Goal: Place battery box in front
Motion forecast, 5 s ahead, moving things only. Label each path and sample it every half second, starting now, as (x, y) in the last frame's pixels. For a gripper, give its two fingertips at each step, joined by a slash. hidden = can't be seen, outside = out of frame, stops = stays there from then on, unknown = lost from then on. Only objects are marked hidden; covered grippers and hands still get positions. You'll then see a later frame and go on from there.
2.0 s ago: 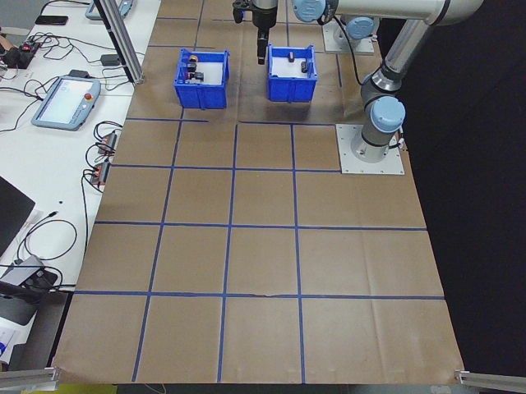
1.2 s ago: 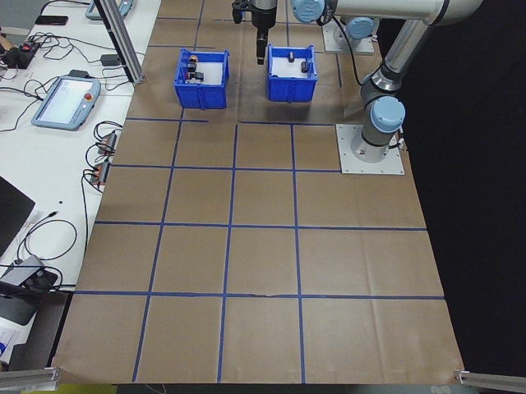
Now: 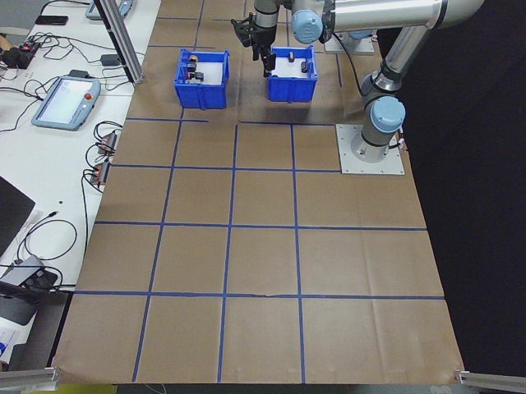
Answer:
blue bin with push buttons: (201, 79) (201, 79) (201, 79) (201, 79) (201, 79) (201, 79) (201, 79) (200, 78) (194, 64) (190, 36) (194, 15)
blue bin with batteries: (292, 74) (292, 74) (292, 74) (292, 74) (292, 74) (292, 74) (292, 74) (292, 74) (290, 74) (286, 69) (277, 65)
right gripper: (267, 76)/(256, 60) (288, 68)/(270, 57) (307, 61)/(284, 55) (318, 60)/(295, 57) (323, 61)/(300, 59) (322, 63)/(300, 61) (321, 64)/(300, 63) (318, 64)/(304, 64) (314, 65)/(306, 65) (309, 63)/(304, 62) (301, 60)/(295, 59)
left gripper: outside outside (216, 6)/(237, 11) (210, 29)/(232, 31) (208, 47)/(230, 47) (210, 59)/(231, 59) (213, 71)/(232, 71) (216, 68)/(226, 68) (213, 50)/(219, 50) (209, 22)/(215, 22) (208, 5)/(214, 5)

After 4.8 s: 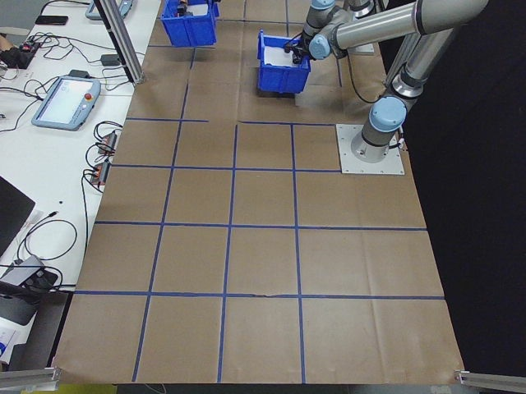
blue bin with push buttons: (190, 19) (200, 10) (210, 2) (224, 1) (238, 0) (247, 1) (252, 2) (260, 15) (266, 28) (268, 37) (272, 51)
blue bin with batteries: (284, 64) (269, 66) (253, 68) (229, 67) (206, 66) (197, 69) (196, 73) stops
right gripper: (307, 59)/(302, 58) (293, 61)/(287, 60) (277, 62)/(272, 62) (254, 62)/(248, 62) (230, 61)/(225, 61) (221, 62)/(215, 62) (220, 63)/(214, 63) (225, 55)/(210, 52) (230, 48)/(209, 42) (242, 48)/(225, 38) (254, 53)/(246, 41)
left gripper: (208, 5)/(214, 5) outside outside outside outside outside outside outside (285, 12)/(290, 12) (288, 23)/(293, 23) (291, 38)/(296, 38)

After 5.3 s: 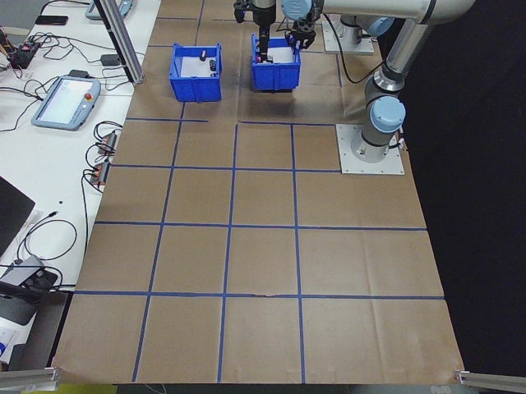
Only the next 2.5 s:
left gripper: (294, 50)/(299, 50) (288, 46)/(299, 47) (282, 41)/(300, 45) outside outside outside

